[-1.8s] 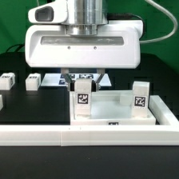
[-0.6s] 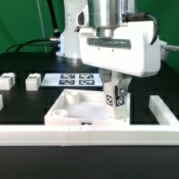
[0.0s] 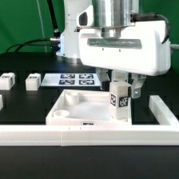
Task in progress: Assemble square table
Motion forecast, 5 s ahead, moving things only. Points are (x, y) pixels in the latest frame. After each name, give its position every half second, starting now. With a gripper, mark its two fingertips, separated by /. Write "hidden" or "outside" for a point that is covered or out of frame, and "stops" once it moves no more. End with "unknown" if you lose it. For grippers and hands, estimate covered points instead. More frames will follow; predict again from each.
white square tabletop: (91, 111) (91, 111) (91, 111) (91, 111) (91, 111) (94, 113) (103, 114) (106, 114) stops
white tagged table leg: (120, 100) (120, 100) (120, 100) (120, 100) (120, 100) (123, 101) (132, 100) (135, 100) (137, 101) stops
white tagged table leg: (120, 86) (120, 86) (120, 86) (120, 86) (120, 86) (117, 87) (121, 87) (124, 87) stops
gripper: (107, 90)/(132, 96) (102, 93)/(136, 94) (102, 94)/(137, 92) (106, 94)/(132, 92) (111, 94)/(126, 92) (115, 93)/(131, 93) (126, 92)/(139, 94) (130, 92)/(139, 94) (125, 91)/(151, 94) (119, 93)/(154, 93) (120, 94)/(155, 92)

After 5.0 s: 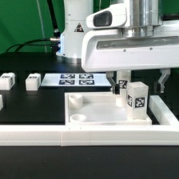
white square tabletop: (105, 113) (105, 113) (106, 113) (111, 113) (120, 113) (119, 111) stops
white tagged table leg: (137, 101) (137, 101) (138, 101) (143, 100) (150, 100) (150, 100) stops
white tagged table leg: (123, 87) (123, 87) (124, 87) (128, 86) (137, 87) (137, 85) stops
gripper: (120, 94)/(155, 92) (124, 94)/(150, 92) (129, 93)/(144, 92) (136, 92)/(151, 93) (143, 92)/(156, 93) (145, 91)/(155, 94) (138, 90)/(168, 93) (138, 92)/(173, 92) (138, 93)/(172, 91) (138, 94)/(168, 91) (146, 93)/(160, 92)

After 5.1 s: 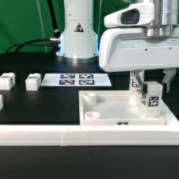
white square tabletop: (119, 111) (120, 111) (121, 112) (121, 112) (121, 111) (121, 111) (120, 111) (119, 111) (118, 110) (115, 109) (111, 108)
white tagged table leg: (151, 100) (151, 100) (150, 100) (152, 100) (152, 100) (152, 100) (151, 100) (150, 100) (148, 101) (142, 100) (137, 100)
gripper: (146, 93)/(160, 92) (143, 93)/(159, 93) (144, 91)/(157, 93) (145, 91)/(154, 94) (141, 89)/(161, 95) (135, 91)/(168, 94) (133, 92)/(168, 92) (135, 93)/(162, 92) (141, 93)/(157, 92) (140, 92)/(156, 93) (129, 91)/(143, 93)

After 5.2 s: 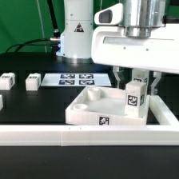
gripper: (128, 90)/(146, 93) (117, 67)/(149, 69) (99, 61)/(132, 62) (76, 69)/(110, 71) (73, 71)/(106, 73) (65, 80)/(94, 83) (64, 84)/(93, 87) (64, 88)/(92, 91) (63, 93)/(90, 97) (63, 94)/(90, 98) (59, 95)/(85, 98)

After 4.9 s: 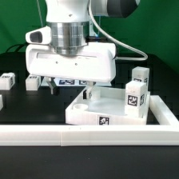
white square tabletop: (110, 107) (110, 107) (110, 107) (110, 108) (109, 108) (109, 107) (110, 106) (109, 102) (103, 100) (96, 98) (89, 96)
white tagged table leg: (135, 100) (135, 100) (135, 100) (134, 100) (133, 101) (135, 98) (139, 95) (139, 89) (134, 85) (126, 81) (117, 77)
white tagged table leg: (140, 84) (140, 84) (140, 84) (140, 85) (140, 86) (136, 84) (132, 81) (122, 78) hidden hidden hidden
gripper: (58, 95)/(84, 98) (61, 97)/(87, 101) (69, 102)/(91, 104) (77, 103)/(80, 103) (76, 103)/(79, 103) (76, 103)/(78, 103) (75, 103)/(77, 103) (72, 103)/(75, 103) (70, 103)/(72, 103) (80, 105)/(82, 104) (76, 105)/(77, 105)

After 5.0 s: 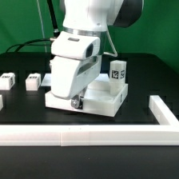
white square tabletop: (89, 96) (92, 98) (96, 100) (103, 102) (110, 104) (117, 108) (118, 110) stops
white tagged table leg: (117, 77) (120, 78) (122, 79) (128, 80) (134, 81) (139, 84) stops
white tagged table leg: hidden hidden (80, 76) (84, 78) (88, 79) (92, 83) stops
gripper: (76, 105)/(77, 105) (93, 111)/(93, 110) (91, 112)/(91, 110) (109, 115)/(109, 113) (109, 117)/(109, 115) (116, 123)/(116, 122) (115, 126)/(115, 124) (114, 124)/(114, 107) (105, 93)/(107, 79) (72, 81)/(80, 70) (68, 81)/(85, 72)

